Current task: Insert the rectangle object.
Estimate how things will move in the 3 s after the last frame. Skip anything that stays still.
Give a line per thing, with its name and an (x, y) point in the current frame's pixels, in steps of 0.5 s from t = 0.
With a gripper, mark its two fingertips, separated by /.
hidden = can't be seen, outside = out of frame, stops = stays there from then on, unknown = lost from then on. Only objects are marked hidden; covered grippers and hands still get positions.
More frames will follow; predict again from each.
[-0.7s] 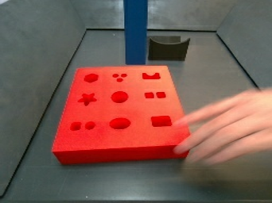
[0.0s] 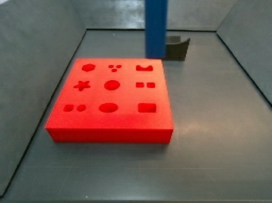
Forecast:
blue rectangular peg: (156, 17) (172, 22) (158, 49) (149, 71) (147, 86) (149, 96) (153, 96)
gripper: outside outside (171, 22)/(145, 25) (158, 49)/(133, 52) (156, 68)/(132, 69) (162, 79)/(140, 79) (164, 79)/(141, 79)

